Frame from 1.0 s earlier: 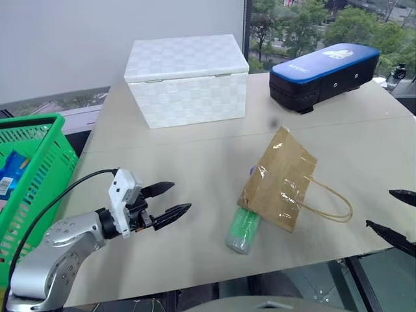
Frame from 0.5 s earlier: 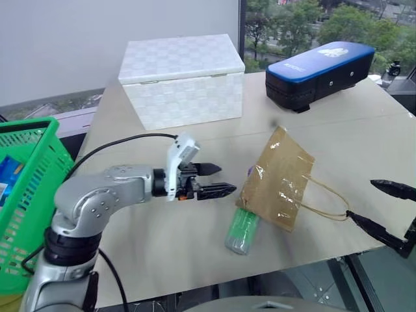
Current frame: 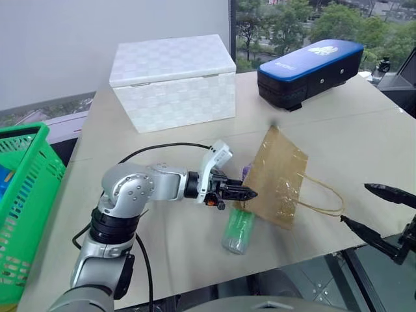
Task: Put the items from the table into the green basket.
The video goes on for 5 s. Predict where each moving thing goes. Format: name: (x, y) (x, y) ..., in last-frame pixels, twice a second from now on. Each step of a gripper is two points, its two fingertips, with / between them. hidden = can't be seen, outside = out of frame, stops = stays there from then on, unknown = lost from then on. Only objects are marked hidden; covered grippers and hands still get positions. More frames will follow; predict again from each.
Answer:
brown paper bag: (274, 179) (201, 146) (160, 144) (159, 150) (147, 152) (138, 154) (157, 149) (183, 142) (193, 139) (192, 140) (176, 144)
clear bottle with green label: (241, 218) (246, 218) (253, 219) (254, 219) (246, 217) (241, 214) (142, 172) (41, 129) hidden hidden hidden
purple tissue pack: (271, 179) (277, 180) (286, 183) (287, 183) (280, 181) (274, 178) (290, 185) (311, 193) (317, 196) (315, 196) (302, 190)
left gripper: (257, 194)/(248, 186) (181, 162)/(177, 173) (177, 174)/(173, 181) (228, 207)/(213, 202) (244, 212)/(230, 207) (252, 214)/(241, 211) (144, 166)/(140, 171) (32, 118)/(36, 131) (54, 119)/(54, 129) (145, 128)/(130, 132) (214, 142)/(192, 140)
right gripper: (341, 216)/(364, 185) (317, 203)/(337, 170) (310, 199)/(326, 166) (312, 203)/(328, 170) (317, 211)/(334, 177) (318, 216)/(337, 182) (289, 190)/(303, 154) (252, 162)/(261, 123) (248, 159)/(256, 120) (260, 165)/(270, 129) (275, 173)/(289, 139)

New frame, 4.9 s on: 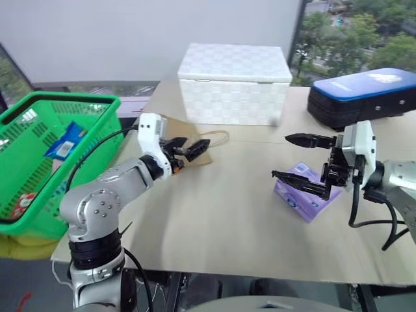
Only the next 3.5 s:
brown paper bag: (183, 142) (149, 152) (138, 156) (133, 159) (129, 162) (163, 155) (191, 145) (202, 142)
purple tissue pack: (307, 192) (278, 182) (255, 161) (233, 137) (211, 113) (126, 124) (67, 156) (27, 185)
left gripper: (210, 140)/(187, 138) (231, 151)/(211, 146) (226, 142)/(210, 143) (215, 128)/(204, 136) (204, 114)/(197, 130) (164, 101)/(154, 114) (163, 101)/(139, 103) (192, 123)/(164, 115)
right gripper: (272, 172)/(285, 137) (287, 180)/(306, 147) (288, 178)/(309, 146) (286, 173)/(306, 141) (283, 169)/(304, 136) (271, 158)/(288, 123) (268, 152)/(284, 121) (281, 155)/(299, 129)

